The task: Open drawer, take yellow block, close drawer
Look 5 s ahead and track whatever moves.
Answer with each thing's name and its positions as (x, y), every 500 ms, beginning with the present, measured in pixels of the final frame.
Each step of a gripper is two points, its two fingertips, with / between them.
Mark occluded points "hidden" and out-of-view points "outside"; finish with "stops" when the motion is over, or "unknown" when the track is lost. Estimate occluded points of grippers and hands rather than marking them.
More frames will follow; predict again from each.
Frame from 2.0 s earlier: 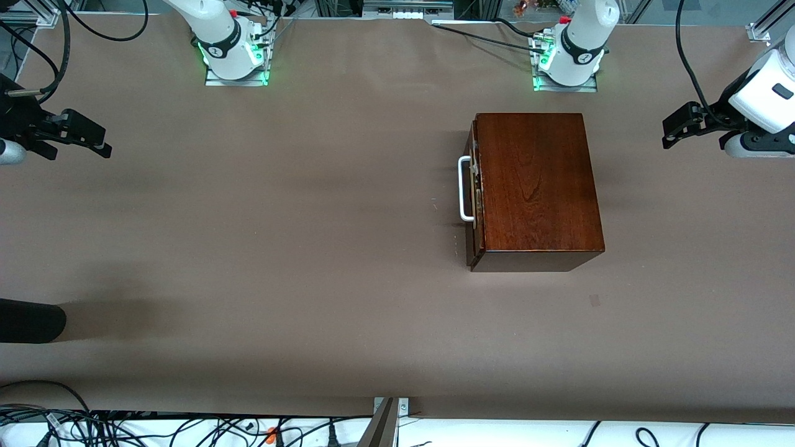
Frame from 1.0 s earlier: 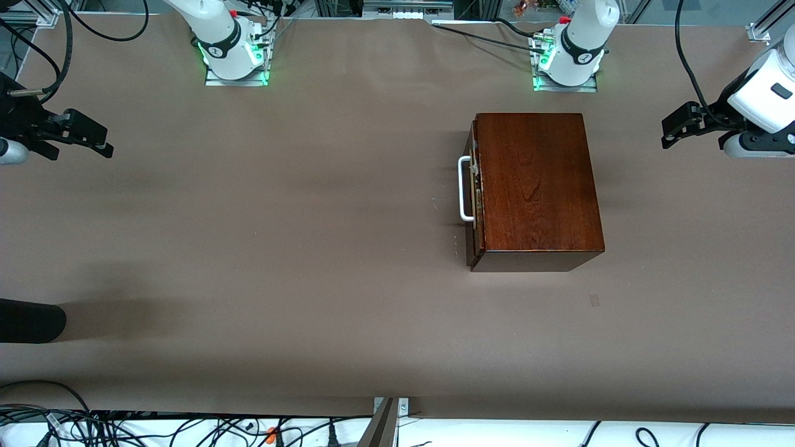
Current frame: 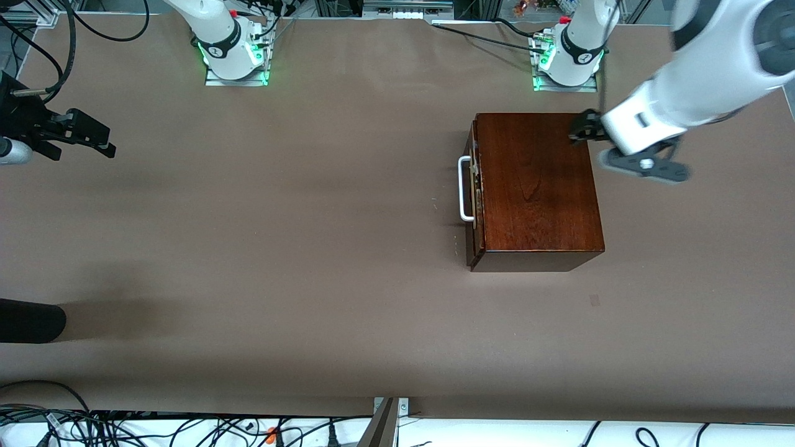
wooden drawer with white handle: (523, 191) (523, 191) (523, 191) (523, 191) (523, 191) (523, 191) (523, 191) (523, 191) (515, 191) (504, 191) (495, 191)
robot's left gripper: (570, 141)/(615, 152) (490, 143)/(530, 156) (442, 157)/(479, 167) (434, 166)/(470, 174) (435, 173)/(469, 180) (431, 174)/(465, 181) (431, 173)/(464, 180) (429, 174)/(462, 181) (420, 175)/(453, 180) (403, 175)/(437, 180) (397, 175)/(430, 180)
robot's right gripper: (61, 155)/(111, 153) (60, 155)/(110, 153) (60, 156)/(110, 154) (63, 158)/(114, 156) (66, 160)/(116, 157) (66, 160)/(116, 157) (66, 160)/(116, 157) (65, 160)/(115, 157) (65, 160)/(115, 157) (63, 162)/(114, 160) (69, 175)/(118, 174)

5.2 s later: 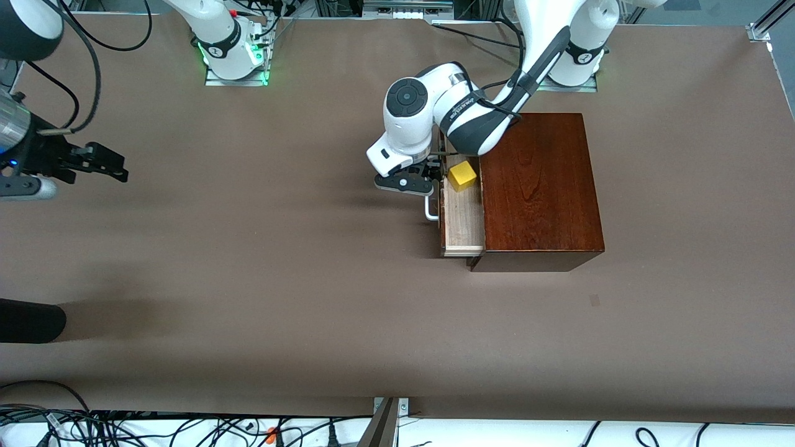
robot's left gripper: (394, 175)/(428, 180) (393, 175)/(427, 180) (411, 159)/(449, 164) (507, 149)/(557, 154) (606, 152)/(661, 156) (660, 159)/(716, 162) (669, 161)/(725, 165) stops
robot's right gripper: (77, 179)/(125, 177) (119, 185)/(166, 179) (166, 189)/(212, 179) (237, 192)/(278, 174) (331, 184)/(362, 155) (413, 172)/(429, 139) (453, 172)/(455, 139) (458, 180)/(455, 148) (463, 186)/(458, 156) (465, 189)/(460, 160) (461, 184)/(459, 166)

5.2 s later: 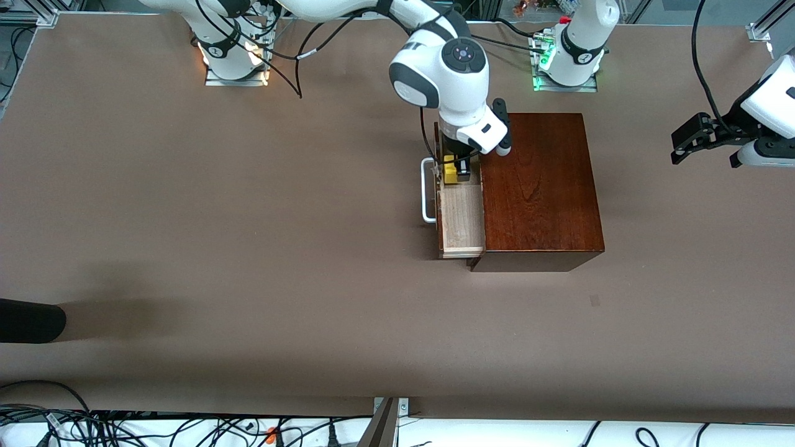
wooden drawer with white handle: (488, 191) (488, 191) (488, 191) (488, 191) (488, 191) (488, 191) (488, 191) (488, 191) (494, 191) (503, 191) (521, 191)
yellow block: (455, 169) (421, 175) (384, 183) (271, 230) (191, 260) (186, 254) (186, 250) (191, 248) stops
robot's left gripper: (675, 159)/(730, 162) (676, 159)/(730, 162) (670, 158)/(725, 162) (576, 134)/(625, 153) (477, 108)/(507, 140) (416, 124)/(427, 161) (410, 161)/(408, 195) (417, 172)/(413, 204) (418, 173)/(413, 205) (432, 174)/(428, 206) (452, 182)/(449, 215)
robot's right gripper: (461, 180)/(460, 162) (463, 168)/(464, 148) (379, 198)/(390, 174) (235, 260)/(254, 238) (176, 270)/(197, 253) (172, 261)/(193, 253) (176, 257)/(195, 253) (181, 253)/(200, 251) (165, 258)/(198, 255) (116, 237)/(156, 234) (76, 178)/(122, 174)

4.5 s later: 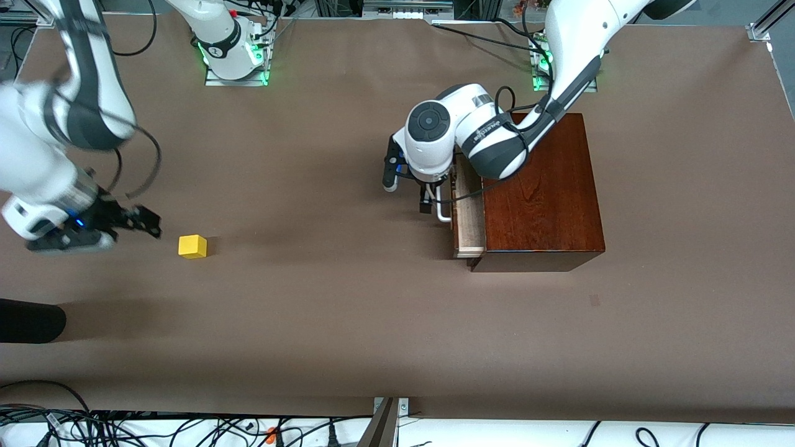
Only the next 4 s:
wooden drawer with white handle: (503, 191) (521, 191) stops
robot's left gripper: (434, 174)/(429, 207) (452, 182)/(449, 215) (453, 182)/(450, 216) (457, 182)/(454, 216) (446, 170)/(446, 206) (489, 130)/(509, 168) (563, 137)/(600, 169) (634, 160)/(686, 176) (655, 169)/(708, 172)
robot's right gripper: (114, 235)/(154, 231) (75, 177)/(121, 173) (72, 176)/(120, 172) (60, 172)/(109, 168) (75, 164)/(122, 159) (82, 162)/(129, 155) stops

